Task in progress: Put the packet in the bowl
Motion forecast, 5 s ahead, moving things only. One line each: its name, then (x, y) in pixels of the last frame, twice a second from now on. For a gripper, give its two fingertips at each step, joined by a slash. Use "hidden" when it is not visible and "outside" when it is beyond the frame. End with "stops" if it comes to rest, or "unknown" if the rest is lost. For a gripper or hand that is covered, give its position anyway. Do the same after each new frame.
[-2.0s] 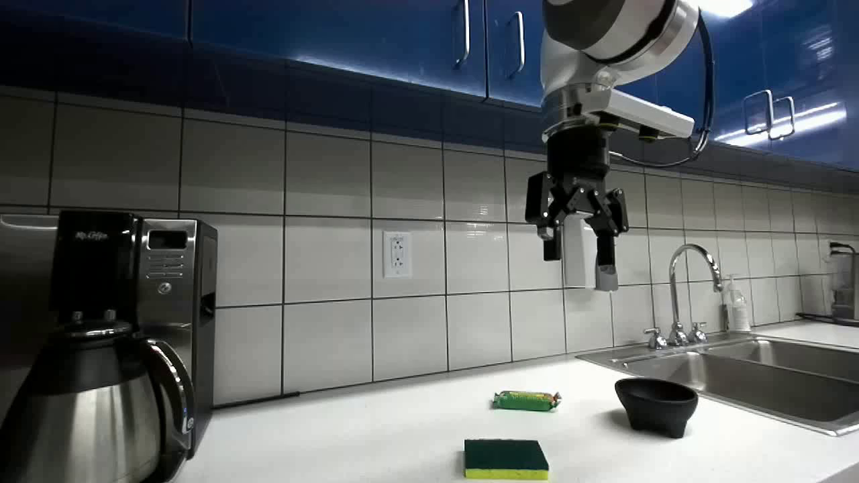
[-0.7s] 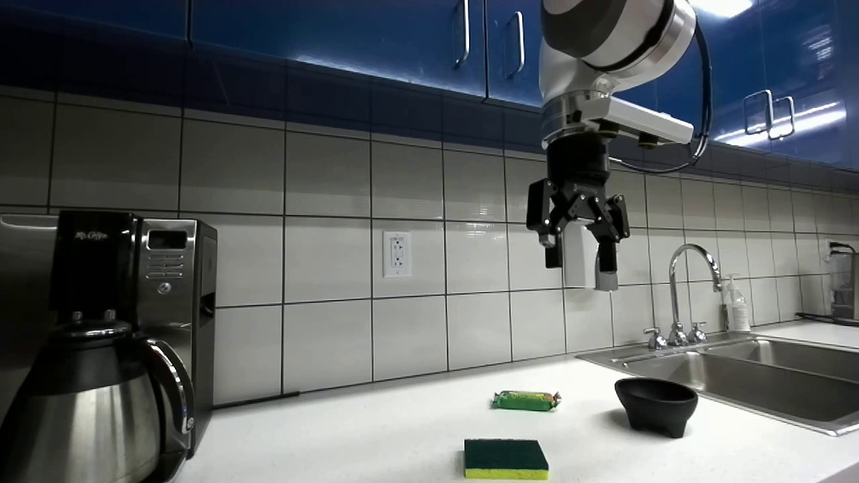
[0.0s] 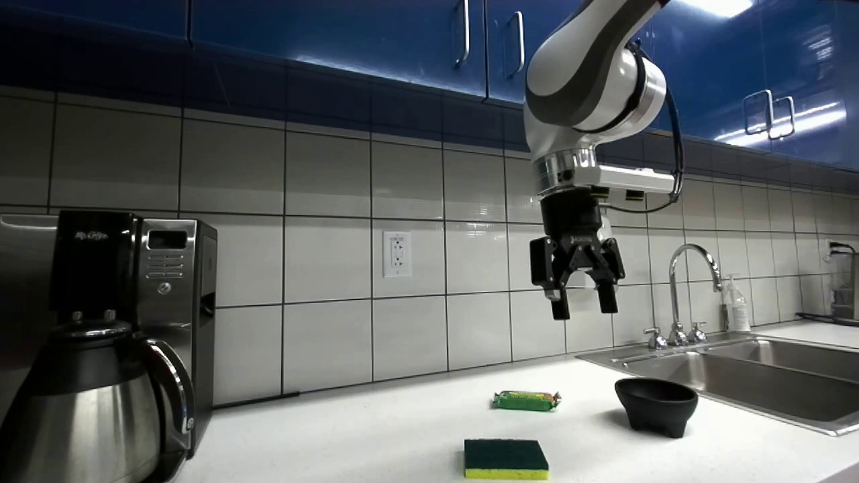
gripper: (606, 313)/(565, 319) (595, 332)/(562, 341) (573, 337)/(550, 346) (554, 343)/(543, 352) (541, 353)/(539, 364) (526, 365)/(531, 377) (518, 373)/(523, 386) (517, 376)/(521, 390) (517, 383)/(521, 397) (522, 388)/(527, 403) (522, 388)/(526, 403)

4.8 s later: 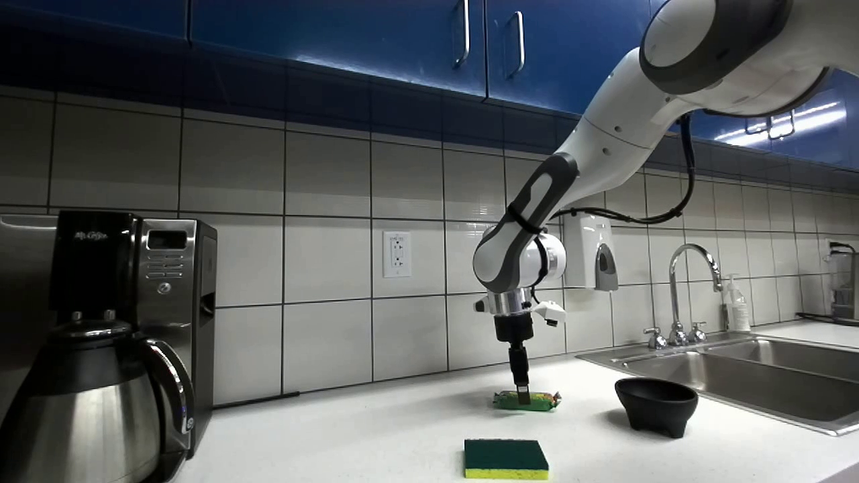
green snack packet: (526, 400) (526, 400) (526, 400) (525, 399) (525, 394) (532, 379) (538, 364) (558, 361) (587, 365) (605, 370) (616, 370)
gripper: (522, 388)/(527, 403) (522, 388)/(526, 404) (524, 392)/(528, 407) (526, 400)/(528, 408) (523, 399)/(525, 406) (519, 377)/(520, 384) (530, 361)/(530, 368) (562, 360)/(563, 367) (594, 363)/(594, 370) (606, 372)/(604, 379) (616, 372)/(615, 379)

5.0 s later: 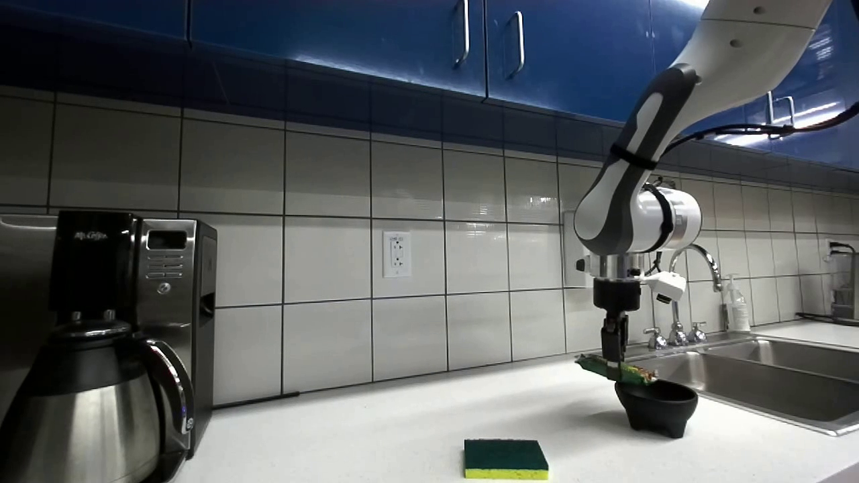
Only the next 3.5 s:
green snack packet: (616, 370) (631, 374) (634, 379) (635, 384) stops
gripper: (616, 372)/(615, 379) (632, 374)/(630, 382) (632, 379)/(630, 388) (629, 371)/(625, 388) (616, 359)/(611, 377) (621, 341)/(609, 359) (650, 354)/(636, 372) (671, 359)/(659, 378)

